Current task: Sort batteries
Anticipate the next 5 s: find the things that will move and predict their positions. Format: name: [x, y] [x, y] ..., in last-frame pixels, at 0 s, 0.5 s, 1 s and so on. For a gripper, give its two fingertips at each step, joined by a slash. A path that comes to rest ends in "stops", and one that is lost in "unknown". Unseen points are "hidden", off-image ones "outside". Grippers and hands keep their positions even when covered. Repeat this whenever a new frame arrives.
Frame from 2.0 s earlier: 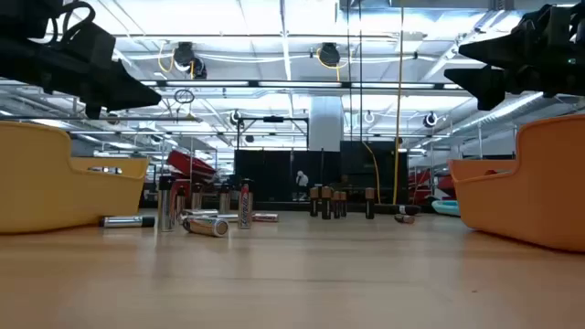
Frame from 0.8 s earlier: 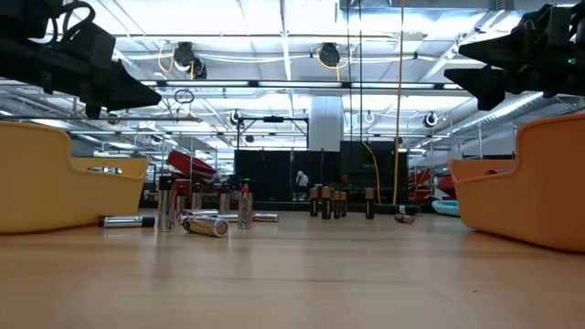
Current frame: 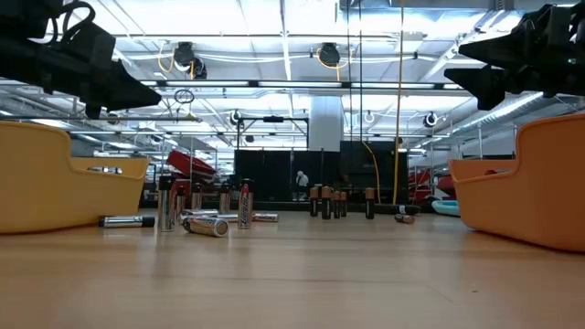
robot's left gripper: [158, 100]/[160, 97] [158, 100]/[160, 97] [158, 100]/[159, 98] [158, 101]/[159, 98] [158, 100]/[159, 98] [160, 86]/[161, 84] [162, 75]/[163, 72] [168, 38]/[170, 34] [195, 30]/[197, 26] [213, 26]/[216, 22] [228, 17]/[233, 9]
robot's right gripper: [459, 48]/[445, 70] [460, 30]/[448, 59] [458, 33]/[447, 62] outside/[460, 28] outside/[464, 18] outside/[470, 7] outside outside outside/[439, 17] [409, 12]/[400, 34] [393, 36]/[388, 52]

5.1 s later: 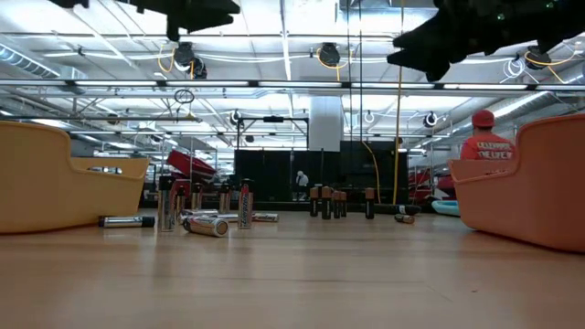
black and copper battery: [369, 203] [369, 203] [369, 203] [369, 203] [369, 203] [369, 203] [369, 203] [370, 203] [370, 203] [382, 204] [387, 204]
robot's left gripper: [234, 20]/[240, 10] [234, 32]/[238, 21] [217, 51]/[219, 40] [212, 59]/[214, 48] stops
robot's right gripper: [392, 44]/[387, 59] [383, 91]/[381, 97] [369, 162]/[369, 162] [372, 197]/[371, 194] [373, 215]/[372, 212] [373, 215]/[373, 213] [373, 215]/[372, 213] [373, 214]/[373, 214] [376, 215]/[376, 214] [382, 217]/[382, 215] [399, 227]/[399, 226]

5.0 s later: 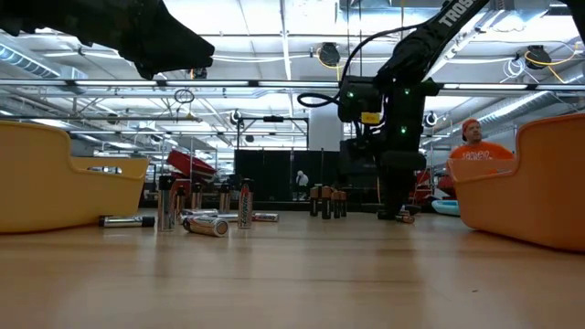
black and copper battery: [387, 204] [386, 182] hidden hidden hidden hidden hidden hidden hidden hidden hidden
small black and copper battery: [336, 205] [336, 205] [336, 205] [336, 205] [336, 205] [336, 205] [336, 205] [336, 205] [336, 205] [352, 214] [354, 215]
robot's left gripper: [212, 59]/[214, 48] [213, 59]/[214, 48] [206, 80]/[207, 68] [209, 74]/[210, 62] [199, 85]/[202, 74] [225, 81]/[229, 75] [230, 111]/[232, 109] [231, 109]/[232, 105] [233, 101]/[237, 98] stops
robot's right gripper: [399, 227]/[399, 226] [382, 200]/[382, 200] [425, 97]/[423, 99] [548, 165]/[537, 173] [445, 124]/[438, 128] [380, 153]/[379, 154] [320, 153]/[320, 152] [315, 177]/[312, 177] [313, 189]/[312, 188] [313, 212]/[312, 210] [309, 215]/[309, 214]

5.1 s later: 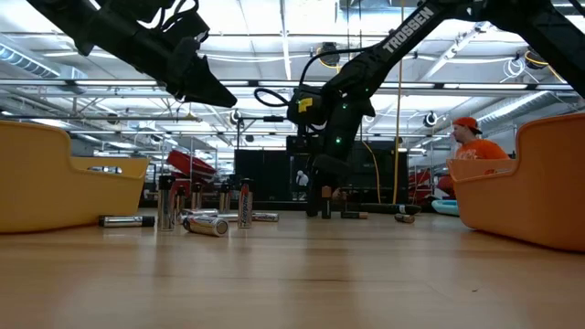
black and copper battery: [313, 202] [339, 132] hidden hidden hidden hidden hidden hidden hidden hidden hidden
black and copper battery: [326, 203] [326, 203] [326, 203] [326, 203] [326, 203] [326, 203] [332, 195] [359, 155] [380, 122] hidden hidden
robot's left gripper: [232, 103]/[236, 100] [220, 122]/[222, 122] [223, 122]/[224, 121] [215, 130]/[217, 126] [231, 104]/[234, 98] [230, 105]/[234, 102] [228, 109]/[232, 107] [227, 111]/[231, 109] [228, 110]/[232, 108] [226, 118]/[232, 115] [204, 139]/[203, 133]
robot's right gripper: [309, 214]/[308, 214] [319, 124]/[318, 125] [458, 128]/[456, 131] [470, 143]/[460, 147] [359, 147]/[358, 150] [319, 181]/[318, 180] [321, 208]/[320, 207] [320, 207]/[320, 207] [401, 124]/[399, 126] [494, 156]/[489, 162] [404, 91]/[402, 98]

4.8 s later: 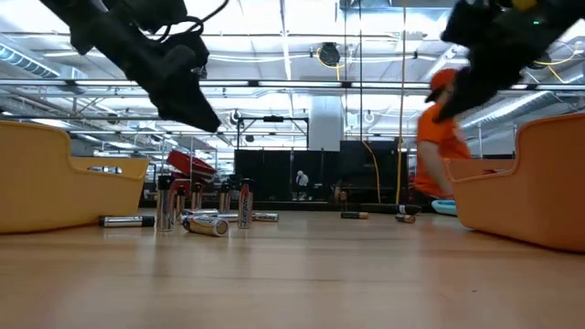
silver and black battery: [197, 200] [197, 200] [197, 200] [197, 200] [197, 200] [201, 195] [192, 159] [137, 97] hidden hidden hidden
robot's left gripper: [215, 130]/[218, 124] [197, 148]/[194, 144] [211, 171]/[202, 170] [205, 187]/[198, 187] [204, 197]/[196, 197] [203, 199]/[200, 199] [232, 141]/[232, 142] [103, 124]/[100, 120] [153, 124]/[148, 113] [186, 152]/[176, 142] [182, 181]/[167, 178]
robot's right gripper: [439, 113]/[433, 121] [369, 87]/[370, 94] [347, 105]/[350, 110] [347, 105]/[350, 110] [347, 105]/[350, 110] [348, 107]/[350, 111] [344, 108]/[348, 114] [353, 115]/[357, 120] stops

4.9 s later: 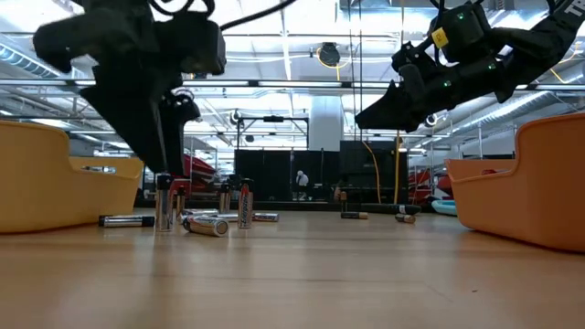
silver and black battery: [164, 204] [164, 204] [163, 204] [162, 204] [166, 203] [121, 160] hidden hidden hidden hidden hidden
silver and black battery: [224, 201] [224, 201] [224, 201] [224, 201] [224, 201] [224, 201] [224, 201] [224, 201] [224, 201] [207, 186] [180, 161]
robot's left gripper: [181, 176]/[166, 172] [185, 180]/[172, 177] [186, 185]/[175, 182] [181, 202]/[170, 202] [172, 228]/[169, 229] [157, 153]/[155, 152] [81, 151]/[70, 149] [174, 172]/[169, 174] [221, 171]/[221, 169] [233, 198]/[232, 198] [233, 206]/[233, 207]

